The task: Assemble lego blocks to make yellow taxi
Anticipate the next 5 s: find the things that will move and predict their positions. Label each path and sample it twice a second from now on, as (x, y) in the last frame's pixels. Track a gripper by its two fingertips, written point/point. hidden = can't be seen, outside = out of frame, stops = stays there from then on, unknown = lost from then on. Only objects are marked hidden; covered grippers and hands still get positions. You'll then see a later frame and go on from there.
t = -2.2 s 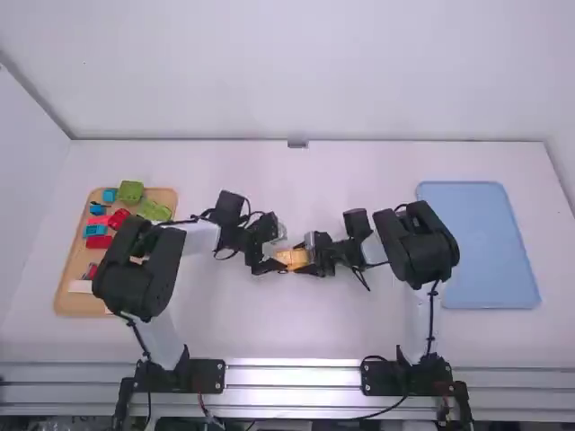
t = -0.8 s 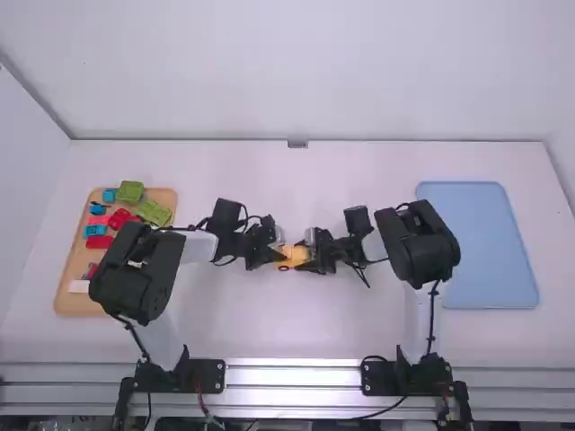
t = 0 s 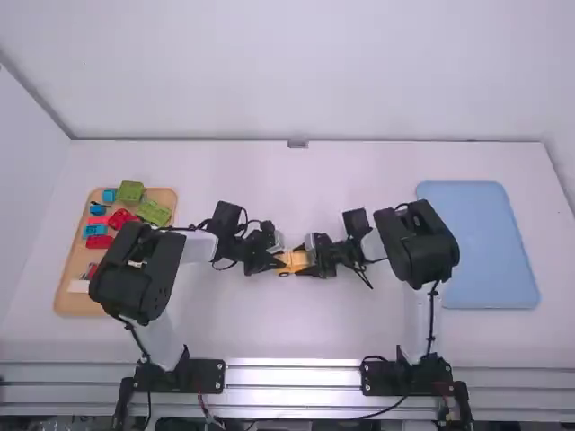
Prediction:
yellow lego car body: (291, 262) (291, 262) (291, 263) (292, 263) (292, 263) (291, 258) (291, 251) stops
robot's left gripper: (284, 256)/(285, 265) (289, 243)/(291, 274) (283, 252)/(283, 252) (288, 261)/(288, 261) (289, 262)/(289, 262) (288, 243)/(289, 250) (271, 210)/(271, 210) (259, 195)/(277, 225) (246, 194)/(269, 220) (201, 196)/(236, 206) (139, 207)/(181, 203)
robot's right gripper: (296, 271)/(294, 252) (296, 271)/(294, 252) (296, 271)/(294, 252) (296, 271)/(294, 252) (297, 270)/(295, 251) (296, 265)/(295, 246) (295, 259)/(295, 240) (298, 264)/(300, 233) (320, 250)/(327, 217) (322, 223)/(335, 188) (326, 198)/(348, 167)

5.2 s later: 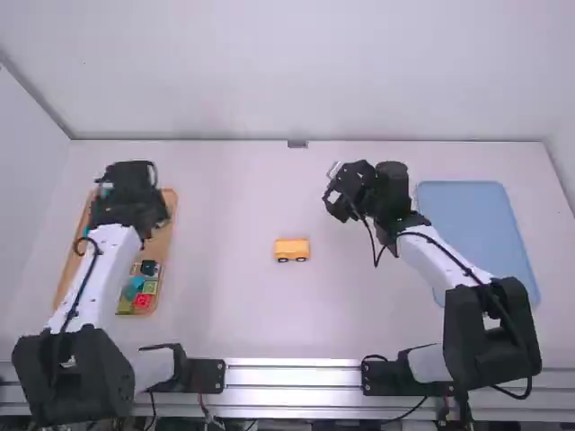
yellow lego roof brick: hidden (120, 253) (120, 253) (120, 253) (120, 253) (120, 253) hidden hidden hidden hidden (211, 193)
robot's left gripper: (110, 215)/(152, 205) (88, 228)/(129, 213) (74, 243)/(116, 231) (92, 248)/(127, 241) (100, 251)/(131, 248) (111, 256)/(130, 255) (116, 258)/(127, 258) (117, 260)/(127, 260) (114, 258)/(124, 256) (112, 224)/(123, 223) (209, 193)/(217, 200)
robot's right gripper: (324, 197)/(346, 166) (317, 201)/(334, 168) (316, 201)/(331, 167) (316, 202)/(331, 167) (316, 202)/(331, 167) (316, 202)/(331, 167) (316, 202)/(331, 167) (316, 202)/(331, 167) (314, 206)/(329, 171) (305, 200)/(321, 164) (294, 211)/(304, 170)

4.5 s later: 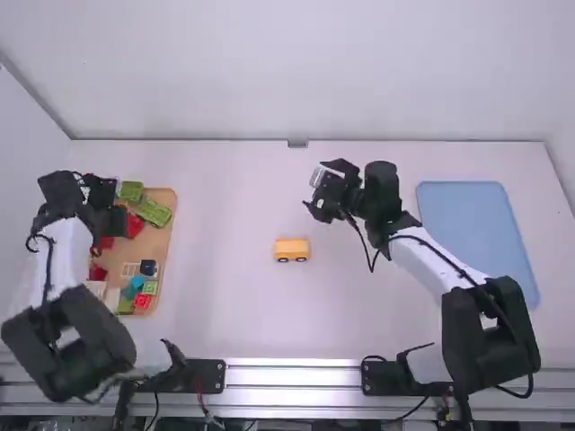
yellow lego roof brick: hidden (211, 193) (261, 193) (274, 193) (279, 193) (283, 190) (303, 182) (330, 221) (339, 246) (336, 249) (334, 246)
robot's left gripper: (112, 224)/(123, 223) (209, 193)/(217, 200) (260, 191)/(265, 201) (271, 192)/(274, 202) (280, 191)/(282, 201) (278, 179)/(286, 213) (259, 193)/(280, 210) (233, 175)/(262, 192) (208, 164)/(244, 187) (204, 165)/(241, 186) (205, 169)/(241, 189)
robot's right gripper: (305, 200)/(321, 164) (294, 211)/(304, 170) (290, 211)/(288, 173) (283, 209)/(276, 180) (280, 199)/(278, 184) (279, 195)/(278, 185) (297, 173)/(304, 168) (320, 213)/(328, 207) (330, 247)/(333, 238) (330, 256)/(331, 237) (323, 243)/(327, 210)

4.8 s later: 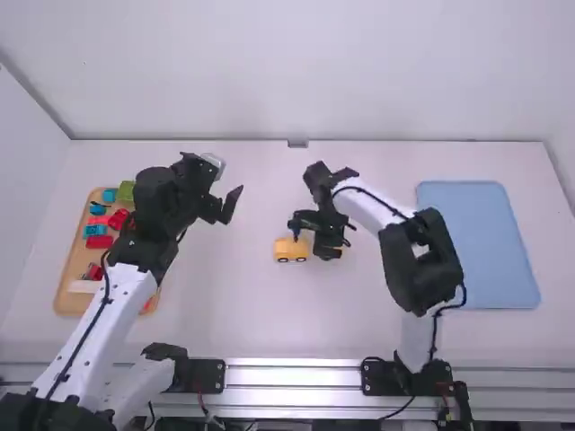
yellow lego roof brick: (334, 246) (334, 245) (334, 245) (334, 245) (334, 245) (334, 245) (334, 245) (333, 245) (329, 244) (325, 241) (320, 234)
robot's left gripper: (204, 166)/(241, 187) (220, 176)/(250, 204) (259, 196)/(274, 227) (278, 217)/(282, 250) (279, 222)/(281, 256) (279, 222)/(281, 256) (279, 222)/(281, 256) (279, 222)/(281, 256) (288, 232)/(289, 267) stops
robot's right gripper: (327, 260)/(330, 229) (339, 233)/(347, 200) (344, 237)/(352, 205) (339, 246)/(342, 212) (339, 258)/(342, 228) (334, 252)/(335, 229) (334, 252)/(335, 236) (334, 250)/(335, 242) (330, 249)/(329, 241) (327, 244)/(325, 236) (323, 242)/(321, 234)

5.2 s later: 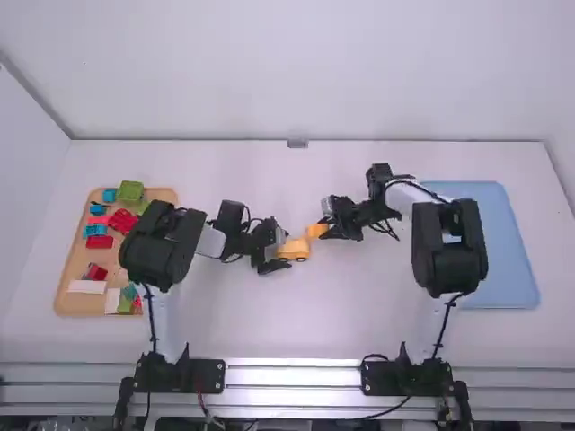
yellow lego roof brick: (317, 231) (307, 235) (299, 239) (298, 241) (296, 243) (294, 245) stops
robot's right gripper: (320, 235)/(318, 226) (309, 240)/(308, 231) (300, 243)/(299, 234) (295, 248)/(295, 239) (295, 250)/(295, 241) (292, 250)/(292, 242) (291, 251)/(290, 242) (292, 250)/(292, 241) (292, 255)/(291, 237) (314, 243)/(315, 212) (314, 260)/(320, 230)

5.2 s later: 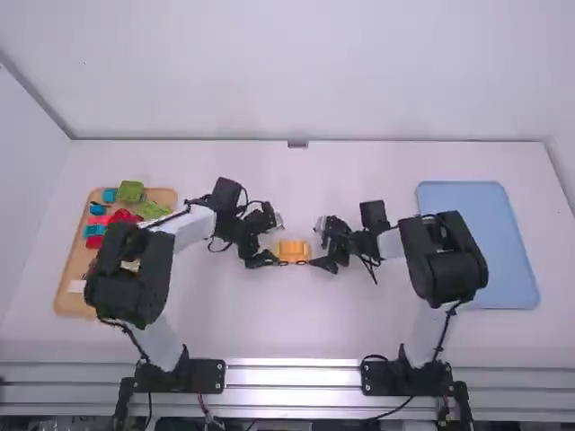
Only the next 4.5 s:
yellow lego car body: (292, 253) (291, 252) (291, 246) (320, 228) (391, 211) (465, 206) (462, 218) (458, 231) (456, 239) hidden
yellow lego roof brick: (293, 247) (291, 246) (290, 241) (318, 223) (390, 206) (466, 201) (463, 215) (460, 229) (458, 237) hidden
robot's left gripper: (273, 234)/(279, 263) (246, 195)/(265, 226) (186, 185)/(227, 196) (176, 184)/(218, 196) (181, 175)/(222, 187) (184, 172)/(224, 184) (184, 171)/(224, 183) (181, 169)/(223, 176) (183, 185)/(226, 202) (155, 193)/(192, 198)
robot's right gripper: (308, 261)/(314, 230) (286, 260)/(288, 230) (280, 256)/(280, 239) (304, 240)/(308, 226) (393, 220)/(408, 210) (453, 207)/(472, 205) (439, 224)/(470, 228) (456, 198)/(496, 203) (397, 181)/(441, 174) (404, 181)/(440, 180)

